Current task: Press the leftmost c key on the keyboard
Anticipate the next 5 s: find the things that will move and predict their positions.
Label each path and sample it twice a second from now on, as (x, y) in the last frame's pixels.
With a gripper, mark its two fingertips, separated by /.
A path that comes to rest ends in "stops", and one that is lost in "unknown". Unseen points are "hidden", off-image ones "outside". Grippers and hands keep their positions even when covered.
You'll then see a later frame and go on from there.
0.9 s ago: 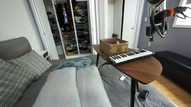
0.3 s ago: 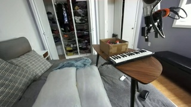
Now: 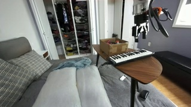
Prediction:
gripper: (144, 39)/(137, 42) (131, 43)/(127, 45) (127, 48)/(126, 49) (126, 52)/(126, 52) (127, 56)/(127, 56) (127, 57)/(127, 57) (127, 58)/(127, 58) (126, 58)/(126, 58) (126, 58)/(126, 58) stops

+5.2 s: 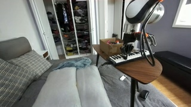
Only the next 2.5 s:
gripper: (125, 59)/(125, 59) (125, 59)/(125, 59) (124, 54)/(124, 54) (125, 49)/(123, 49) (128, 43)/(121, 46) (130, 38)/(122, 41)

